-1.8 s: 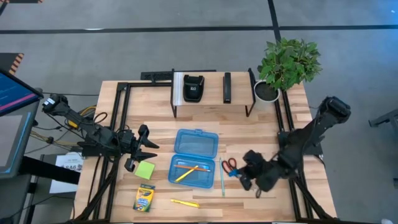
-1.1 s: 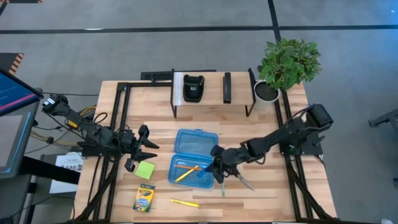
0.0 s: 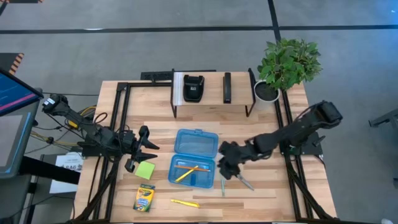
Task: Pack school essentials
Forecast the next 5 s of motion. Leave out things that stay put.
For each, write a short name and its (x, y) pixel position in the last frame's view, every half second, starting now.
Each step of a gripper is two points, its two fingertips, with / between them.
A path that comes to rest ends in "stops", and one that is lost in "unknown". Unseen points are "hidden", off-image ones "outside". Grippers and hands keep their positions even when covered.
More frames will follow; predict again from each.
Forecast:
robot's right gripper: (217, 166)/(218, 162) (227, 182)/(229, 178) (221, 191)/(224, 187) (221, 195)/(225, 190) (221, 196)/(226, 190) (222, 196)/(227, 191) (223, 194)/(228, 189) (226, 190)/(230, 186) (230, 190)/(234, 186) (233, 190)/(236, 186) (234, 189)/(235, 188)

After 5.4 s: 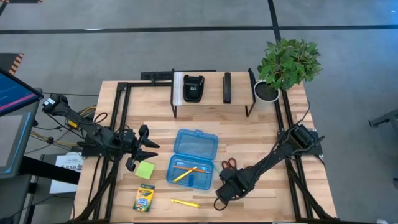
teal pencil: (223, 177) (230, 177) (233, 177) (233, 177) (233, 177) (230, 179) (237, 181) (240, 178) (239, 165) stops
robot's right gripper: (236, 189)/(236, 189) (247, 188)/(247, 188) (242, 193)/(245, 189) (241, 194)/(244, 189) (240, 196)/(244, 191) (245, 194)/(245, 193) (251, 194)/(251, 194) (250, 193)/(250, 193) (250, 187)/(250, 186) (246, 170)/(248, 165) (246, 165)/(247, 159)

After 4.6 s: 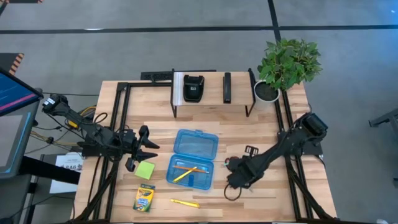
teal pencil: (239, 162) (239, 162) (239, 162) (239, 162) (239, 162) hidden (206, 161) (193, 169) (191, 172) (190, 175) (190, 180)
robot's right gripper: (245, 167)/(246, 161) (247, 164)/(248, 158) (246, 165)/(247, 156) (243, 163)/(244, 156) (243, 161)/(243, 160) (237, 159)/(237, 159) (206, 162)/(206, 162) (196, 170)/(196, 170) (197, 173)/(197, 168) (201, 175)/(201, 167) (221, 171)/(222, 164)

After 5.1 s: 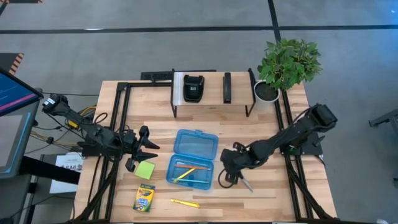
robot's right gripper: (224, 169)/(226, 162) (237, 172)/(241, 165) (236, 175)/(241, 167) (234, 171)/(239, 163) (229, 166)/(235, 159) (233, 166)/(237, 162) (235, 163)/(235, 163) (235, 163)/(236, 163) (240, 179)/(243, 171) (242, 179)/(246, 172) (242, 175)/(243, 175)

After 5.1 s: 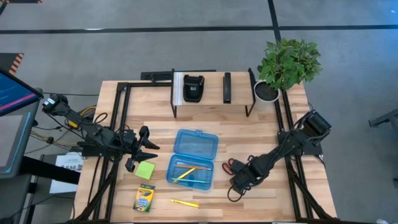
red-handled scissors: (239, 172) (235, 170) (232, 171) (217, 171) (203, 170) (195, 170) (191, 171) (189, 169) stops
robot's left gripper: (160, 149)/(158, 155) (161, 151)/(159, 157) (172, 160)/(171, 167) (179, 166)/(177, 172) (165, 166)/(162, 173) (153, 164)/(150, 171) (152, 164)/(149, 171) (153, 164)/(149, 171) (158, 163)/(156, 170) stops
robot's right gripper: (241, 175)/(242, 175) (237, 176)/(238, 175) (234, 175)/(234, 175) (232, 174)/(232, 174) (214, 172)/(214, 172) (194, 175)/(194, 175) (192, 176)/(192, 175) (196, 173)/(197, 166) (191, 197)/(189, 188) (190, 205)/(189, 197) (194, 207)/(194, 199)

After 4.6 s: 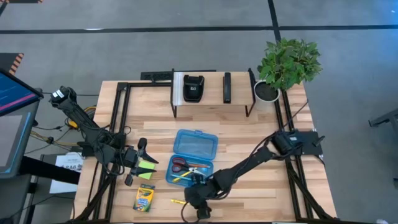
yellow pen with clip: (185, 203) (187, 201) (189, 200) (190, 204) (190, 205) (190, 205) (190, 205) (190, 205) (190, 203) (189, 200) (188, 187)
robot's left gripper: (159, 164)/(157, 171) (159, 164)/(157, 171) (159, 163)/(157, 169) (159, 162)/(157, 169) (161, 174)/(159, 180) (178, 198)/(174, 204) (187, 196)/(184, 201) (185, 196)/(182, 200) (182, 198)/(182, 198) (182, 195)/(182, 195) (183, 184)/(183, 184)
robot's right gripper: (192, 206)/(191, 198) (195, 207)/(194, 199) (201, 199)/(201, 197) (202, 199)/(202, 199) (198, 204)/(197, 199) (203, 193)/(203, 188) (209, 195)/(209, 190) stops

